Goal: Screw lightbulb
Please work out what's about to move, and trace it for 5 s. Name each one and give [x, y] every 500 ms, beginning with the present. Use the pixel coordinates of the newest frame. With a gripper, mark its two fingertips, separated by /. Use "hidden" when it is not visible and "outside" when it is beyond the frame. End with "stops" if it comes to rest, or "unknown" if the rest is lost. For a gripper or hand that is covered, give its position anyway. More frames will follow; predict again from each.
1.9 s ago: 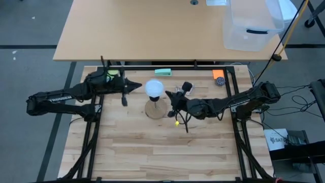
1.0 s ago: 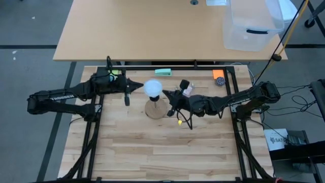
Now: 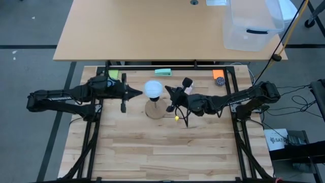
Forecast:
robot's left gripper: [142, 93]/[142, 93] [143, 93]/[143, 93] [142, 86]/[142, 86] [141, 86]/[141, 86] [143, 96]/[143, 96] [143, 89]/[143, 89] [141, 83]/[141, 83] [143, 96]/[143, 96] [142, 91]/[142, 91] [141, 84]/[141, 84] [141, 91]/[141, 91]
robot's right gripper: [165, 87]/[165, 87] [162, 85]/[162, 85] [161, 93]/[161, 93] [162, 96]/[162, 96] [163, 84]/[163, 84] [162, 88]/[162, 88] [161, 97]/[161, 97] [163, 84]/[163, 84] [161, 86]/[161, 86] [159, 98]/[159, 98] [163, 87]/[163, 87]

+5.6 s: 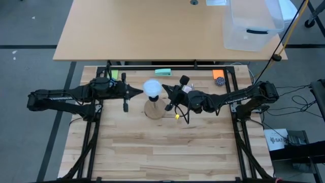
robot's left gripper: [143, 91]/[143, 91] [142, 85]/[142, 85] [139, 90]/[139, 90] [143, 92]/[143, 92] [142, 85]/[142, 85] [138, 82]/[138, 82] [141, 91]/[141, 91] [141, 86]/[141, 86] [138, 83]/[138, 83] [141, 92]/[141, 92] [141, 87]/[141, 87]
robot's right gripper: [162, 85]/[162, 85] [160, 96]/[160, 96] [163, 87]/[163, 87] [162, 84]/[162, 84] [160, 91]/[160, 91] [161, 95]/[161, 95] [162, 84]/[162, 84] [160, 89]/[160, 89] [160, 96]/[160, 96] [162, 84]/[162, 84] [161, 87]/[161, 87]

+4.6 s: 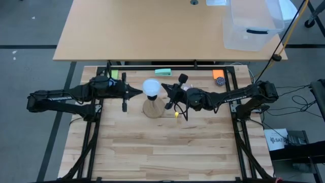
bundled power cord with tag: [182, 93] [182, 96] [185, 107] [186, 113] [184, 116] [183, 119] stops
robot's left gripper: [142, 92]/[142, 92] [142, 86]/[142, 86] [143, 85]/[143, 85] [141, 90]/[141, 90] [144, 88]/[144, 88] [145, 84]/[145, 84] [133, 84]/[133, 84] [124, 94]/[124, 94] [125, 96]/[125, 96] [125, 96]/[125, 96] [127, 99]/[127, 99]
robot's right gripper: [162, 84]/[162, 84] [160, 90]/[160, 90] [160, 98]/[160, 98] [163, 85]/[163, 85] [162, 87]/[162, 87] [159, 95]/[159, 95] [160, 105]/[160, 105] [169, 108]/[169, 108] [192, 108]/[192, 108] [199, 106]/[199, 106] [201, 109]/[201, 109]

